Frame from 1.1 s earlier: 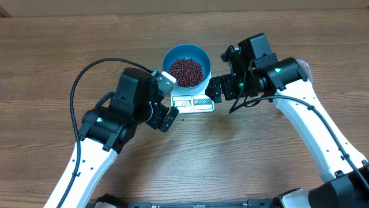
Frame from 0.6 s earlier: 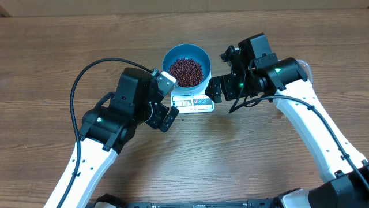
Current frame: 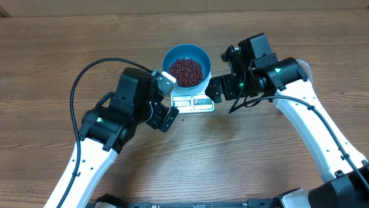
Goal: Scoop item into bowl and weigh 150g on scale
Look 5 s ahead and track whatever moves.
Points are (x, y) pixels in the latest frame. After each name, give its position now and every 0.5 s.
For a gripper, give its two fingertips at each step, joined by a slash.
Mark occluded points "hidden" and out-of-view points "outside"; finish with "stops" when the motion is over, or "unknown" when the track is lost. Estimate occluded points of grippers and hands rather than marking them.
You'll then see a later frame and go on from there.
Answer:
robot's right gripper: (208, 93)/(233, 86) (208, 93)/(233, 86) (205, 83)/(230, 75) (210, 75)/(237, 62) (252, 102)/(283, 91) (255, 117)/(287, 105) (252, 121)/(282, 111) stops

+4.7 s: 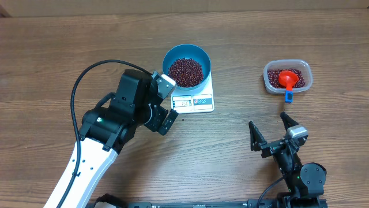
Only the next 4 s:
robot's left gripper: (148, 96)/(174, 114) (139, 109)/(168, 129) (140, 128)/(166, 140) (130, 120)/(156, 128) (127, 123)/(154, 128) stops

